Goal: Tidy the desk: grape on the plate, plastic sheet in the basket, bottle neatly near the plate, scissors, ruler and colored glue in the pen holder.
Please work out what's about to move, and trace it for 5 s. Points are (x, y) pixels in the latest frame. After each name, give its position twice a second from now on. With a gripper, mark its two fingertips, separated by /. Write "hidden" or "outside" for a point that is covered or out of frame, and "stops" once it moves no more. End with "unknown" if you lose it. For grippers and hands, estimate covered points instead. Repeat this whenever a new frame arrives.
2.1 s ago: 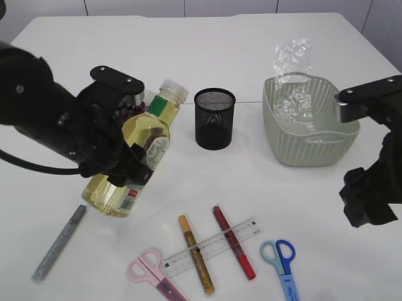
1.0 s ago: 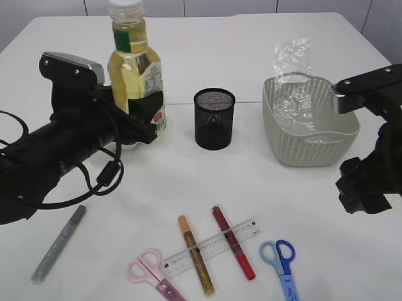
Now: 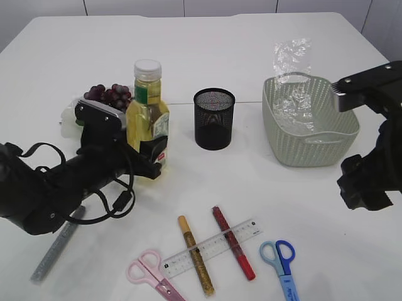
bottle of yellow liquid: (148, 123) (154, 124) (156, 125) (158, 126) stops
robot's left gripper: (146, 132)/(165, 140) (151, 133)/(170, 141) (155, 134)/(179, 145) (155, 96)/(182, 109) (132, 13)/(166, 25) (49, 17)/(83, 19) outside/(25, 132) outside/(11, 183) outside/(12, 197) stops
robot's right gripper: (349, 201)/(391, 182) (353, 204)/(395, 184) (354, 204)/(396, 184) (357, 206)/(399, 186) (360, 209)/(401, 188) (355, 212)/(398, 193) (345, 222)/(389, 207) (338, 235)/(384, 223) (329, 240)/(370, 231) (284, 257)/(321, 246) (272, 280)/(307, 270)

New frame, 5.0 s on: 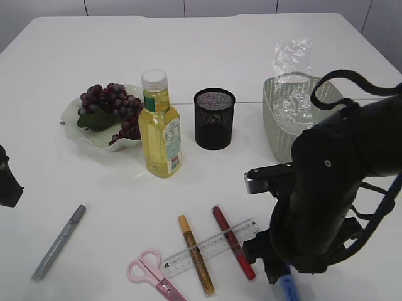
blue scissors: (283, 272) (283, 272) (283, 272) (281, 270) (278, 256) (259, 202) (234, 120) (205, 64) (206, 48) (207, 68) (208, 97)
robot's right gripper: (273, 279)/(308, 269) (264, 276)/(298, 270) (266, 282)/(298, 276) (276, 280)/(287, 278) (277, 259)/(288, 255) (254, 215)/(263, 212) (229, 115)/(236, 118) (198, 61)/(205, 62) (203, 46)/(209, 44) (203, 66)/(208, 63) (202, 84)/(210, 80)

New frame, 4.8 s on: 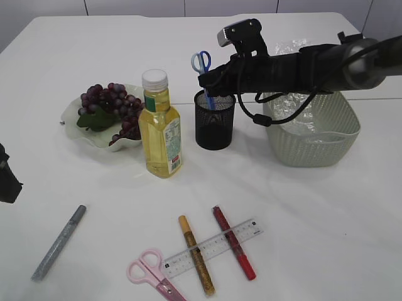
blue scissors: (206, 79) (210, 115) stops
robot's right gripper: (203, 79)/(208, 76) (199, 85)/(213, 78) (201, 32)/(218, 27) (221, 99)/(242, 91) (191, 243)/(215, 223) (177, 292)/(203, 272) outside/(190, 286) outside/(184, 288) outside/(185, 284) outside/(185, 290) outside/(174, 288)

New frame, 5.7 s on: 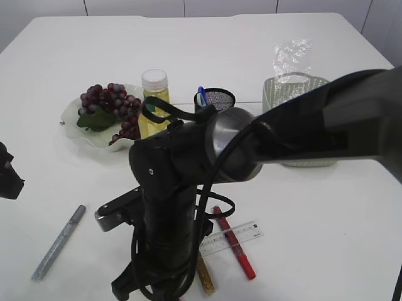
pink scissors: (163, 280) (163, 281) (164, 281) (167, 280) (159, 274) (172, 215) (190, 146) (207, 77) (211, 60) (211, 69) (212, 87)
robot's left gripper: outside/(15, 190) outside/(17, 187) outside/(17, 187) outside/(17, 187) outside/(17, 187) outside/(17, 187) outside/(18, 187) outside/(15, 193) outside/(15, 193) outside/(15, 194) outside/(12, 198)
robot's right gripper: (162, 299)/(171, 290) (154, 293)/(170, 279) (155, 294)/(170, 279) (160, 289)/(168, 281) (151, 282)/(160, 273) (130, 276)/(140, 266) (176, 167)/(185, 164) (207, 75)/(213, 75) (210, 49)/(216, 48) (207, 73)/(213, 71) (203, 81)/(218, 76)

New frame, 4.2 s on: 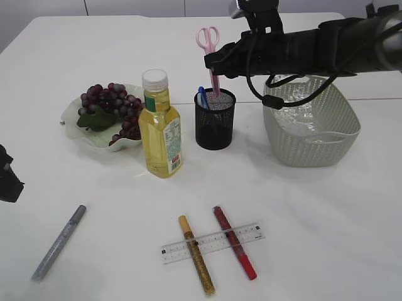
pink scissors: (212, 58) (211, 79) (213, 94) (215, 110) hidden hidden hidden hidden hidden (215, 113) (215, 113)
robot's left gripper: outside/(15, 194) outside/(14, 195) outside/(12, 200) outside/(11, 201) outside/(11, 201) outside/(13, 197) outside/(14, 193) outside/(16, 191) outside/(17, 188) stops
robot's right gripper: (209, 61)/(215, 59) (207, 81)/(214, 78) (204, 63)/(220, 60) (236, 78)/(255, 72) (215, 164)/(227, 142) (177, 221)/(177, 194) (168, 263)/(166, 235) (172, 265)/(169, 236) (173, 269)/(171, 240) (176, 273)/(174, 248) (176, 269)/(174, 251)

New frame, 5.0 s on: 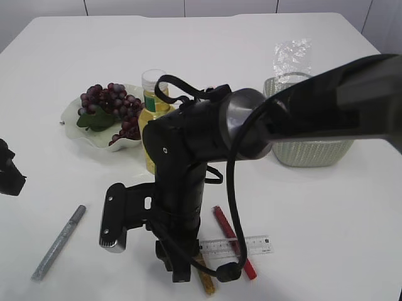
clear plastic ruler: (219, 248) (208, 200) (216, 143) (224, 86) (228, 58) (226, 52) (217, 62) (215, 82) (214, 107) stops
robot's left gripper: outside/(17, 187) outside/(17, 187) outside/(17, 187) outside/(17, 188) outside/(14, 194) outside/(12, 198) outside/(10, 200) outside/(10, 201) outside/(10, 201) outside/(9, 202) outside/(6, 203)
robot's right gripper: (175, 268)/(174, 250) (160, 212)/(160, 193) (167, 131)/(172, 116) (183, 67)/(189, 56) outside (210, 15)/(218, 8) (203, 28)/(211, 22) (203, 53)/(210, 48) (202, 57)/(215, 49) (213, 46)/(228, 42) (240, 96)/(262, 92)

